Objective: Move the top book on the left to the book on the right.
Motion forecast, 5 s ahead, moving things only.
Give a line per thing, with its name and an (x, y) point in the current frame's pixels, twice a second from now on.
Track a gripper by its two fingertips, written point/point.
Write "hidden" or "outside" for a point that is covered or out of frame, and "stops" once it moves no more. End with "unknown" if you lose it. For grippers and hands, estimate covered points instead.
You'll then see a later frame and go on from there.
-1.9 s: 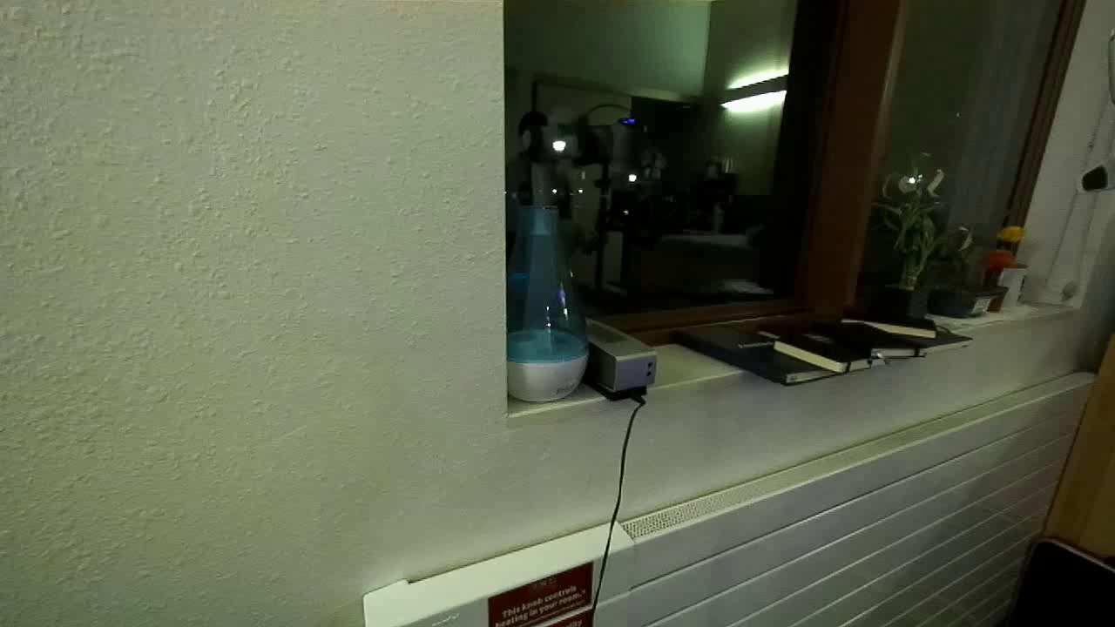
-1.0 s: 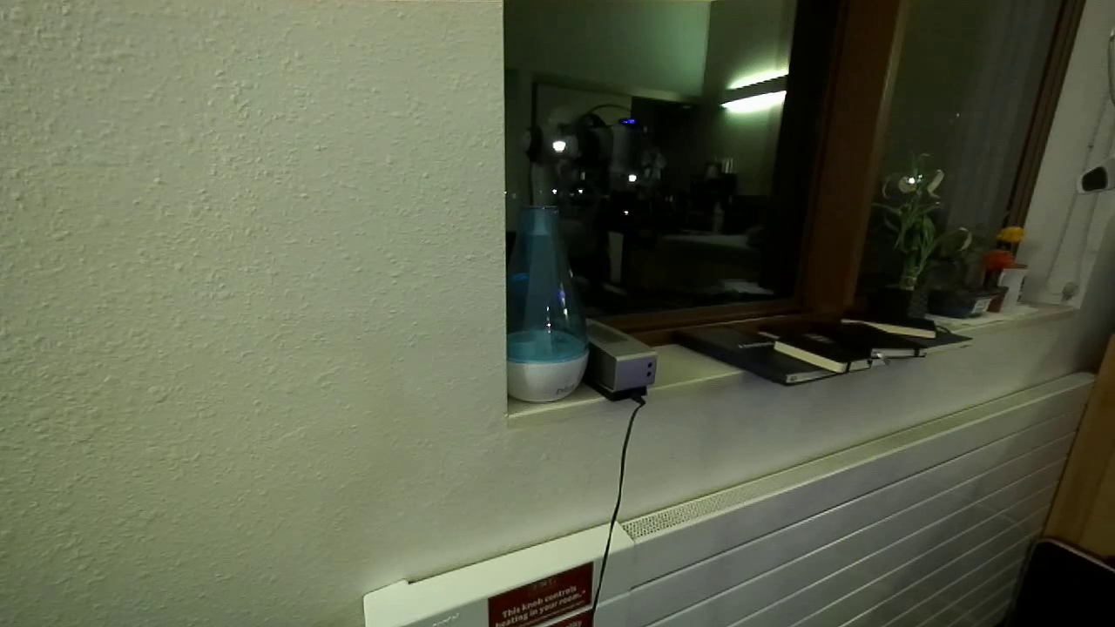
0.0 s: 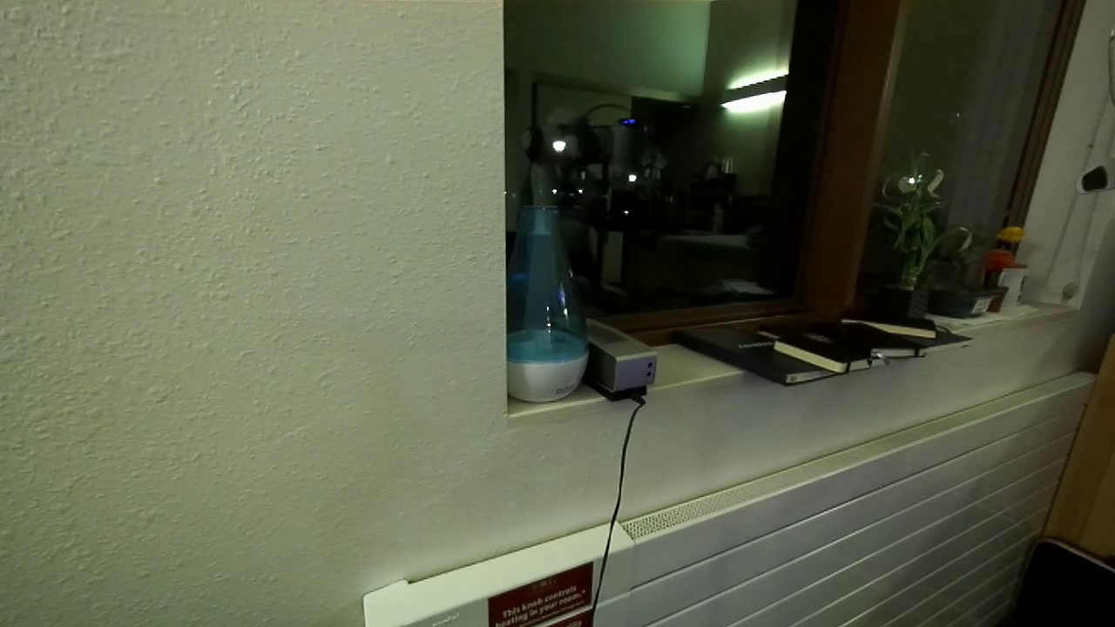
gripper: outside outside outside (1100, 319)/outside (1032, 314)/(1061, 381) (1029, 317)/(1047, 383) (1017, 304)/(1010, 349) (968, 306)/(938, 330) (959, 310)/(930, 333) (957, 309)/(927, 332) (897, 305)/(866, 328)

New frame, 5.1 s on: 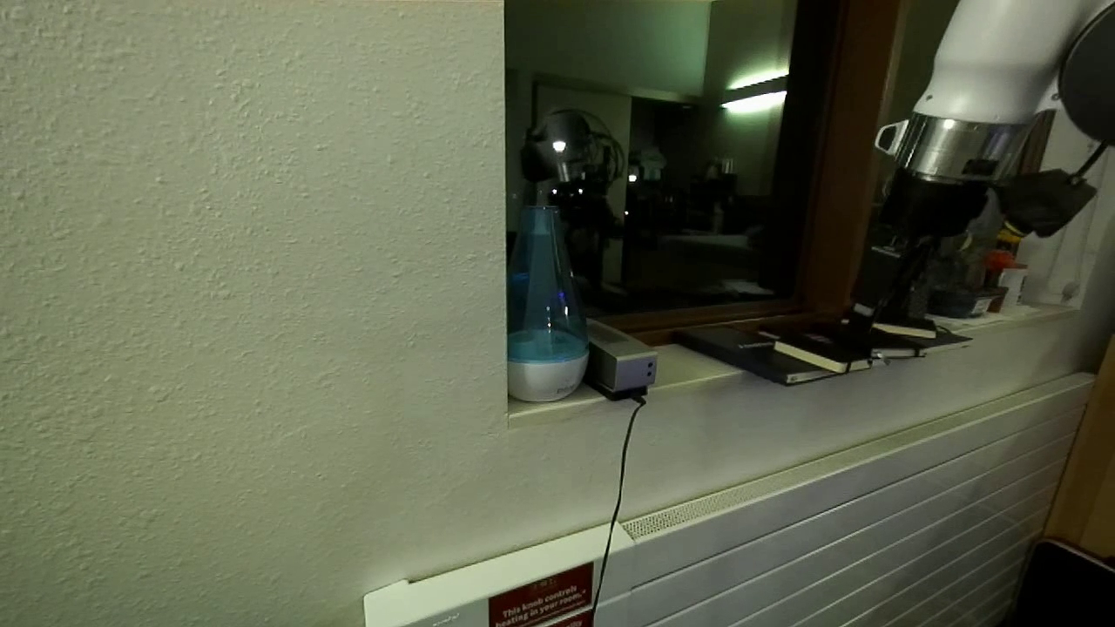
gripper: (890, 307)/(857, 330) (859, 330)/(817, 352) (852, 303)/(803, 313) (856, 298)/(806, 307) (858, 316)/(809, 328) (851, 319)/(807, 332) (840, 326)/(801, 340) (849, 324)/(810, 335) (836, 337)/(800, 345) (827, 340)/(791, 348) (827, 346)/(791, 355)

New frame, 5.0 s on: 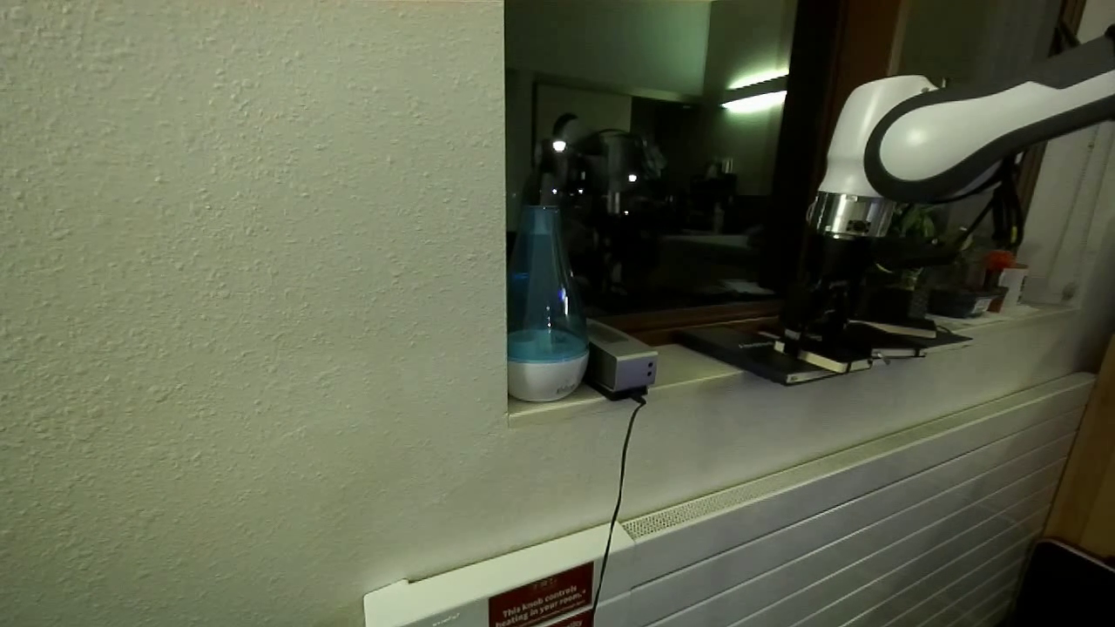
small black notebook: (821, 350) (821, 350) (816, 340) (810, 329) (805, 319) (819, 296) (844, 282) (879, 290) (908, 308) (909, 309) (901, 293)
gripper: (827, 346)/(791, 355) (827, 351)/(791, 360) (817, 356)/(789, 363) (813, 352)/(786, 359) (806, 318)/(778, 324) (813, 288)/(785, 292) (847, 283)/(815, 285) (890, 286)/(855, 288) (914, 311)/(878, 314) (914, 313)/(877, 316) (908, 295)/(871, 297)

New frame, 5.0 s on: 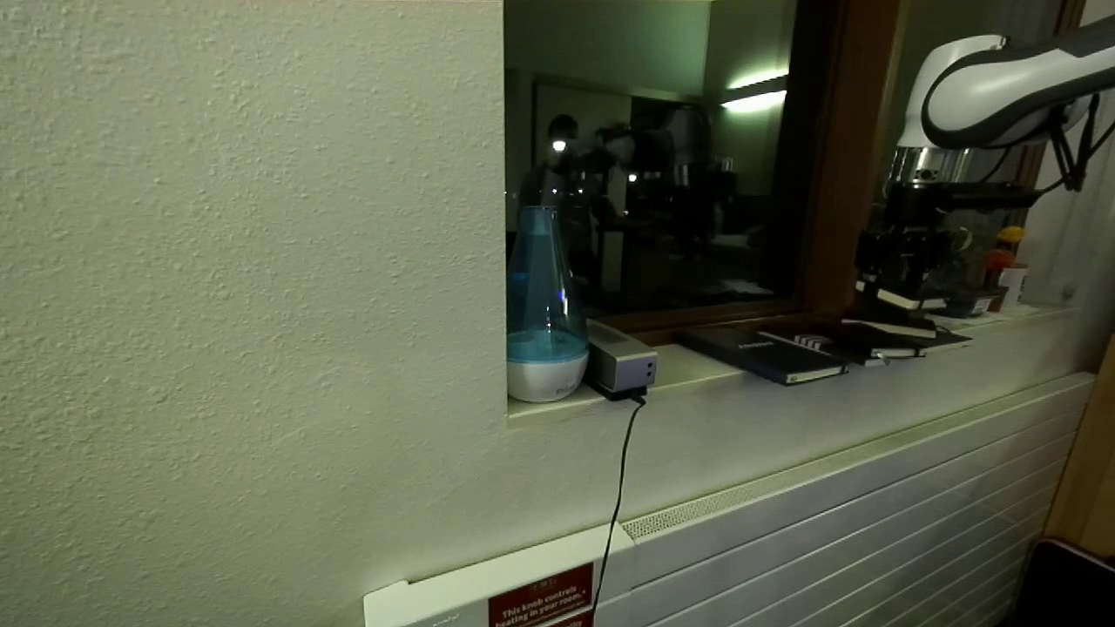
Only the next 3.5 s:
small black notebook: (901, 293) (883, 289) (866, 306) (857, 322) stops
gripper: (908, 295)/(871, 297) (890, 290)/(854, 292) (883, 286)/(841, 289) (876, 275)/(831, 278) (846, 260)/(803, 263) (824, 288)/(787, 294) (823, 307)/(788, 316) (824, 307)/(788, 315)

